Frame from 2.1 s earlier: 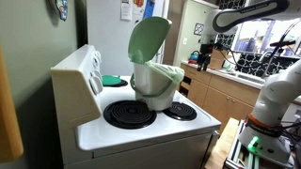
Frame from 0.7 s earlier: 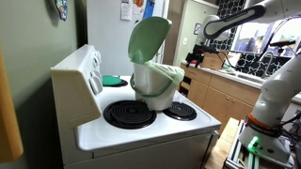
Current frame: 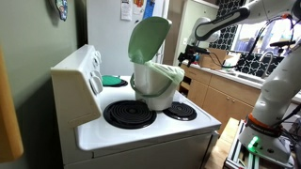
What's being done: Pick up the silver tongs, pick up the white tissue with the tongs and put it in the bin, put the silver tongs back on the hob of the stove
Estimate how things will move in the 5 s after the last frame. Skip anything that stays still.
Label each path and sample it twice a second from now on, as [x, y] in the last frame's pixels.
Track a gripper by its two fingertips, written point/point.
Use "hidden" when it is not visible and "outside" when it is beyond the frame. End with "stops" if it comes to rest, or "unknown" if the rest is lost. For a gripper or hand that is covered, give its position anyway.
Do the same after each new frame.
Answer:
gripper: [188, 67]/[180, 66] [177, 67]/[169, 66] [168, 73]/[160, 71] [167, 73]/[159, 71] [167, 73]/[159, 72] [160, 78]/[152, 77] [157, 81]/[149, 81] [156, 82]/[148, 82] [152, 82]/[149, 81] [153, 82]/[151, 82] [155, 82]/[153, 82]

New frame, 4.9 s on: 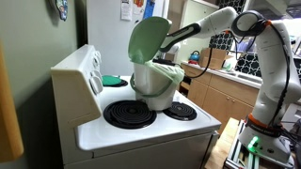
gripper: [155, 82]/[152, 82] [159, 85]/[156, 85] [159, 85]/[156, 85] [157, 86]/[155, 87] [159, 87]/[154, 88] [159, 87]/[154, 88] [159, 87]/[154, 89] [160, 89]/[155, 90] [160, 91]/[158, 92] [160, 91]/[158, 92] [164, 85]/[162, 86]

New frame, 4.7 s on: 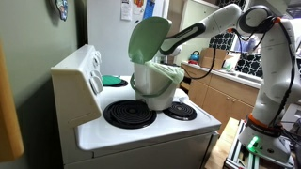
silver tongs: hidden hidden hidden [171, 63] [171, 62] [172, 45] [172, 32] hidden hidden hidden hidden
white tissue: [178, 96] [180, 93] [180, 87] [179, 81] [180, 80] [176, 63] [170, 50] [161, 53] [159, 57] [156, 59] [155, 60]
gripper: [161, 90]/[159, 91] [166, 82]/[164, 83] [166, 80]/[164, 81] [172, 65]/[169, 65] [171, 63]/[169, 63] [173, 45]/[170, 44] [168, 36]/[166, 33] [159, 43]/[157, 40] [155, 49]/[153, 47] [153, 50]/[150, 48] [153, 50]/[150, 47]

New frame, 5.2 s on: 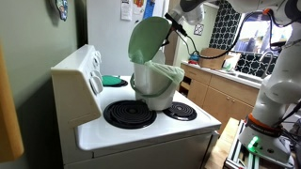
gripper: [153, 50]/[150, 47] [153, 50]/[150, 47] [155, 52]/[152, 50] [165, 66]/[162, 65] [170, 78]/[168, 77] [170, 79]/[168, 78] [169, 86]/[167, 85] [167, 88]/[164, 87] [168, 86]/[160, 84] [166, 84]/[156, 81] [166, 68]/[157, 64]

